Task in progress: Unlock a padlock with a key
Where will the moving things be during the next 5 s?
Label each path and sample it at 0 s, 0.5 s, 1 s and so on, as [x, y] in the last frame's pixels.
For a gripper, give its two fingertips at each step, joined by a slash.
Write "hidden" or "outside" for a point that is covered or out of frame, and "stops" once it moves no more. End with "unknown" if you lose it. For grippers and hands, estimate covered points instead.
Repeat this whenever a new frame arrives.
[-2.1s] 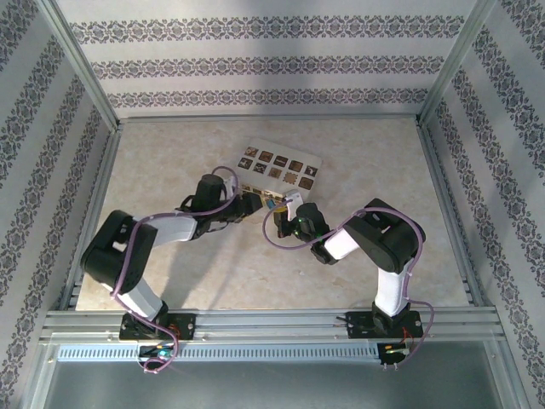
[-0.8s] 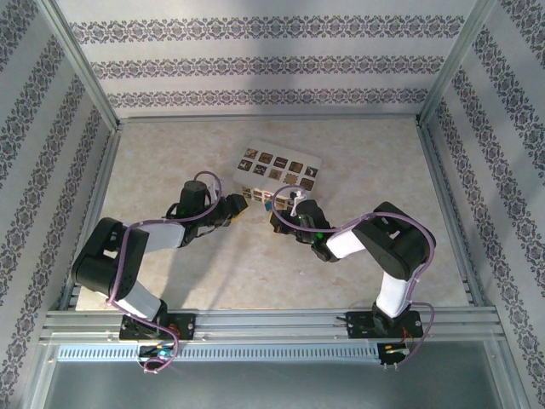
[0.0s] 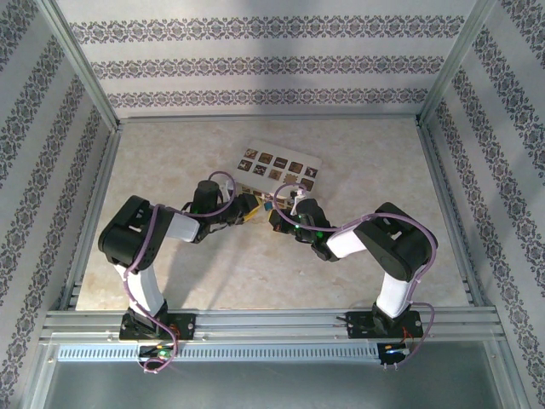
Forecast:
robot's left gripper: [259, 209]/[263, 202] [266, 208]/[269, 203] [269, 208]/[271, 203] [269, 204]/[271, 200] [269, 201]/[270, 200] [268, 199]/[268, 198] [269, 201]/[270, 200] [270, 198]/[270, 198] [274, 202]/[274, 202] stops
robot's right gripper: [269, 212]/[269, 212] [269, 212]/[269, 212] [268, 210]/[269, 211] [268, 210]/[268, 210] [268, 208]/[270, 209] [286, 203]/[293, 204] [296, 210]/[313, 197] [292, 224]/[300, 202] [280, 217]/[282, 201] [278, 216]/[278, 207] [278, 210]/[279, 204]

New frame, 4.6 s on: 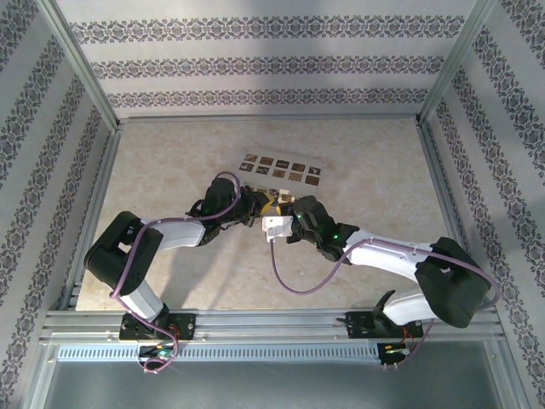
robot's left gripper: [274, 200]/[274, 200] [274, 200]/[274, 200] [274, 199]/[274, 199] [273, 197]/[273, 197] [274, 198]/[274, 198] [275, 203]/[275, 203] [274, 208]/[274, 208] [274, 208]/[274, 207] [268, 211]/[272, 202] [240, 200]/[247, 192] [230, 197]/[239, 190]
robot's right gripper: [277, 215]/[278, 206] [278, 209]/[278, 204] [278, 204]/[278, 202] [277, 202]/[277, 202] [277, 204]/[277, 204] [277, 209]/[277, 209] [275, 215]/[276, 215] [275, 215]/[275, 215] [273, 217]/[273, 217] [279, 217]/[279, 217] [279, 221]/[279, 221]

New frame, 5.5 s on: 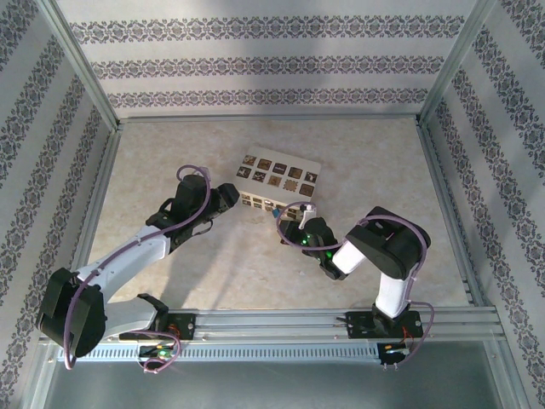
cream box with picture squares: [276, 181] [276, 181] [276, 181] [276, 181] [274, 180] [267, 179] stops
small metal key: [280, 219] [272, 222] [267, 222] [266, 222] [263, 219] stops
robot's left gripper: [227, 197]/[237, 190] [219, 195]/[231, 187] [207, 178]/[223, 169] [230, 173]/[244, 166] [230, 187]/[242, 181] [231, 199]/[242, 193] stops
robot's right gripper: [279, 220]/[280, 220] [280, 220]/[284, 221] [284, 214]/[294, 215] [281, 204]/[291, 207] [285, 199]/[295, 203] [285, 190]/[295, 194] [284, 200]/[294, 202] [269, 204]/[280, 205] [267, 201]/[278, 203] [262, 199]/[273, 201] [264, 199]/[270, 201]

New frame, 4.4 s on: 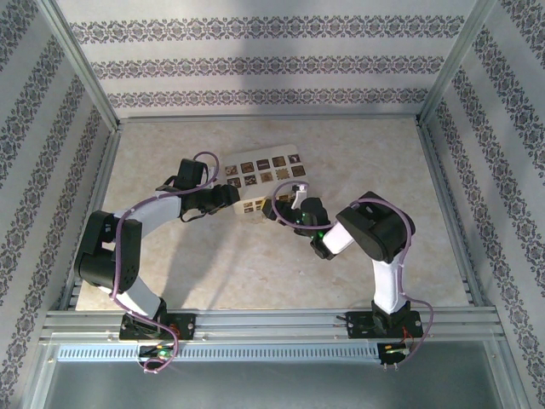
small blue padlock: hidden hidden hidden [267, 210] [269, 209] [279, 205] [287, 201] [297, 196] [306, 201] [314, 223] [317, 240]
small metal key: [264, 217] [264, 218] [263, 218] [263, 218] [265, 216] [276, 212] [286, 208] [295, 203] [304, 209] [313, 232] [316, 250]
robot's left gripper: [231, 203]/[241, 197] [231, 203]/[241, 197] [231, 203]/[241, 197] [229, 204]/[240, 198] [227, 214]/[238, 208] [224, 208]/[236, 202] [226, 200]/[238, 194] [206, 182]/[222, 177] [172, 187]/[199, 179] [158, 187]/[187, 175] [156, 187]/[185, 175]
robot's right gripper: [263, 199]/[275, 201] [263, 199]/[270, 201] [267, 201]/[270, 202] [268, 202]/[269, 202] [272, 199]/[272, 199] [284, 196]/[284, 196] [294, 192]/[294, 192] [302, 184]/[303, 184] [313, 183]/[314, 183] [316, 212]/[316, 212] [317, 230]/[317, 230]

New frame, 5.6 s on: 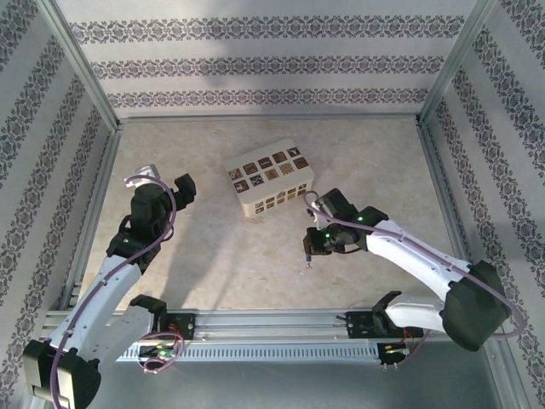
small blue padlock: [308, 255] [297, 256] [289, 256] stops
small metal key: [308, 265] [299, 268] [290, 267] stops
robot's left gripper: [156, 188]/[185, 175] [156, 188]/[184, 175] [155, 188]/[184, 175] [155, 188]/[183, 175] [153, 189]/[182, 176] [150, 188]/[179, 176] [141, 188]/[172, 176] [132, 189]/[165, 176] [132, 193]/[165, 182] stops
robot's right gripper: [306, 246]/[306, 246] [295, 249]/[295, 249] [286, 249]/[286, 249] [283, 250]/[283, 250] [282, 246]/[288, 245] [294, 226]/[306, 225] [323, 197]/[345, 194] [344, 189]/[378, 187] [364, 194]/[396, 197] [359, 195]/[389, 197] [356, 186]/[385, 186]

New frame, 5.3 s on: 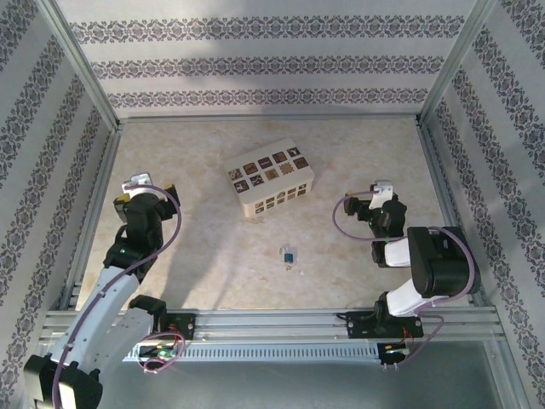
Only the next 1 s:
robot's left gripper: [131, 194]/[166, 185] [138, 205]/[171, 201] [151, 200]/[182, 197]

